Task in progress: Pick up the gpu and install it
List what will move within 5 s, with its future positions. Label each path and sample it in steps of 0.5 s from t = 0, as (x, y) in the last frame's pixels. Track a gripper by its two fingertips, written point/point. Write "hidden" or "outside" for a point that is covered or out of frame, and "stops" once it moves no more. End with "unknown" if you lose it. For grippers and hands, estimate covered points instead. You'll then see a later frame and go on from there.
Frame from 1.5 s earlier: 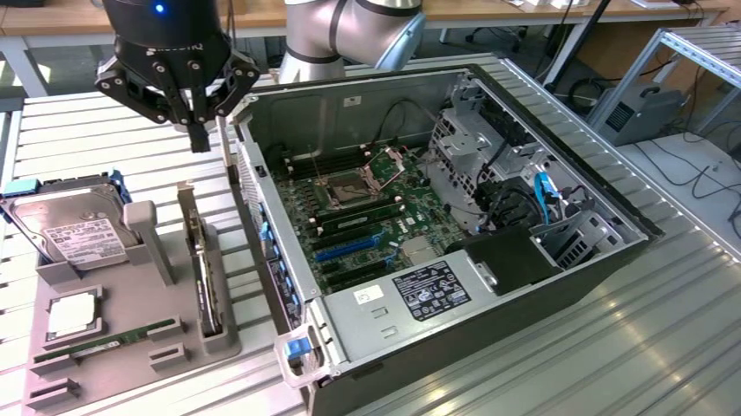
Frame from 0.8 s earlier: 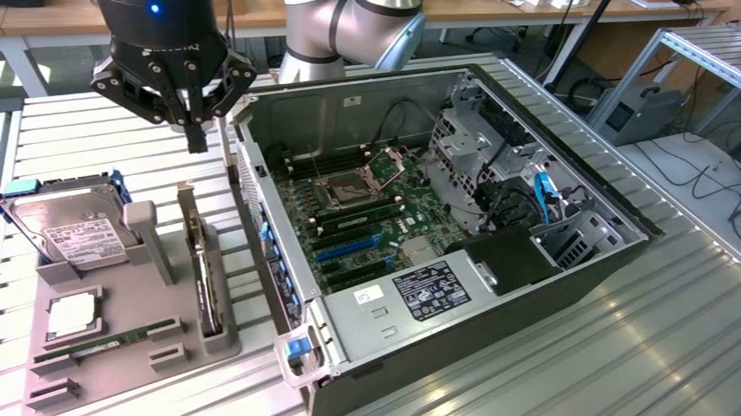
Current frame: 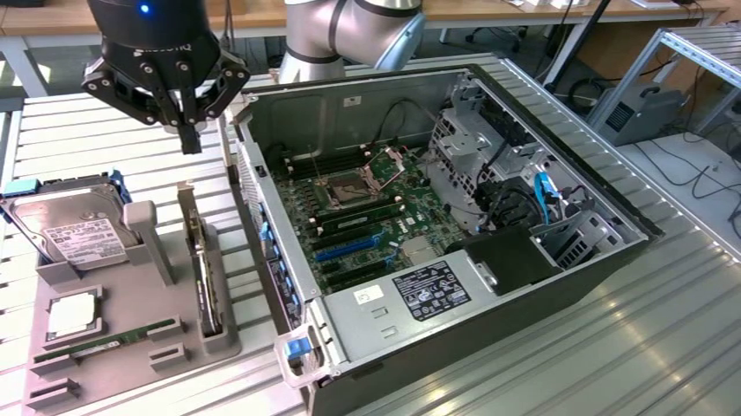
gripper: (193, 148)/(193, 148) (190, 149)/(189, 149) (185, 149)/(185, 149) (182, 150)/(182, 150) (178, 151)/(177, 151) (173, 151)/(172, 152) (169, 152)/(169, 152) stops

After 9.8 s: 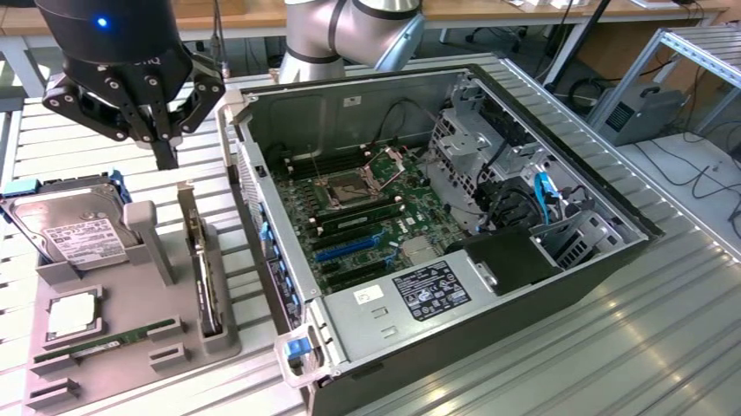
gripper: (170, 163)/(169, 163) (170, 164)/(169, 164) (170, 165)/(169, 165) (170, 166)/(170, 166) (170, 167)/(170, 167) (171, 167)/(170, 167) (171, 171)/(170, 171) (172, 177)/(172, 177) (175, 189)/(174, 189) (176, 197)/(175, 197) (176, 199)/(176, 199)

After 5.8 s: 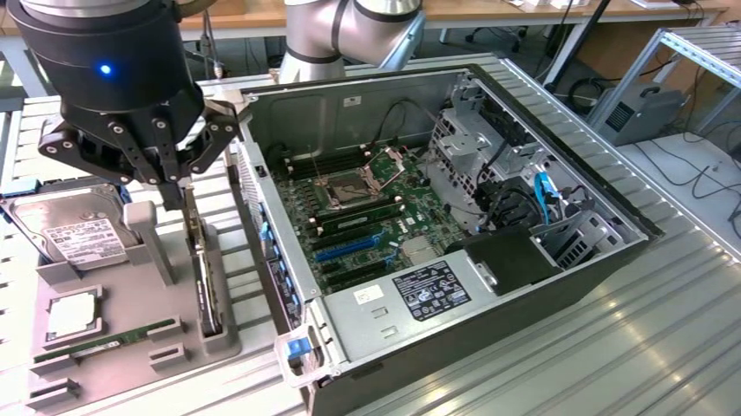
gripper: (177, 203)/(177, 203) (178, 205)/(177, 205) (178, 207)/(177, 207) (178, 209)/(178, 209) (179, 210)/(178, 210) (179, 212)/(178, 212) (179, 214)/(179, 214) (180, 216)/(179, 216) stops

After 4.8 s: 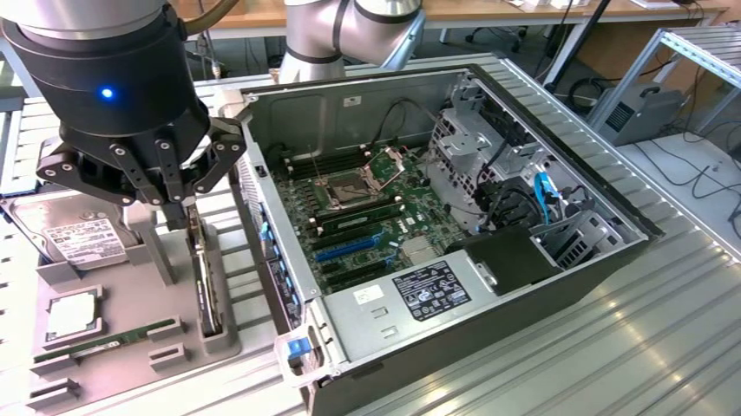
gripper: (181, 221)/(180, 222) (181, 222)/(180, 222) (181, 222)/(180, 222) (186, 221)/(175, 223) (197, 218)/(163, 225) (207, 215)/(151, 225) (207, 215)/(151, 225) (207, 216)/(152, 226) stops

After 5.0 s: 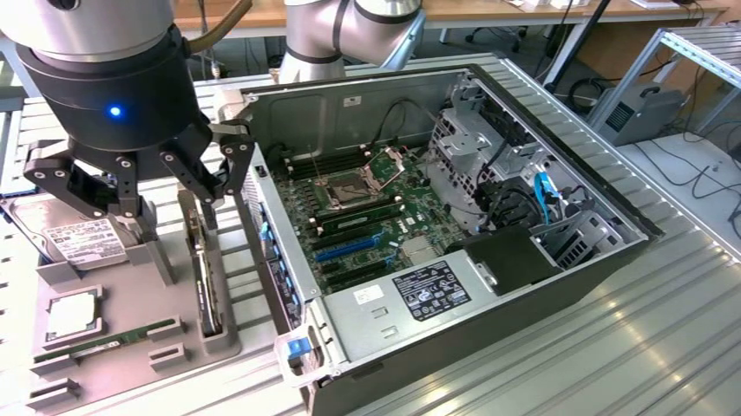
gripper: (209, 220)/(154, 231) (209, 223)/(155, 233) (210, 224)/(156, 234) (210, 227)/(156, 237) (211, 232)/(159, 243) stops

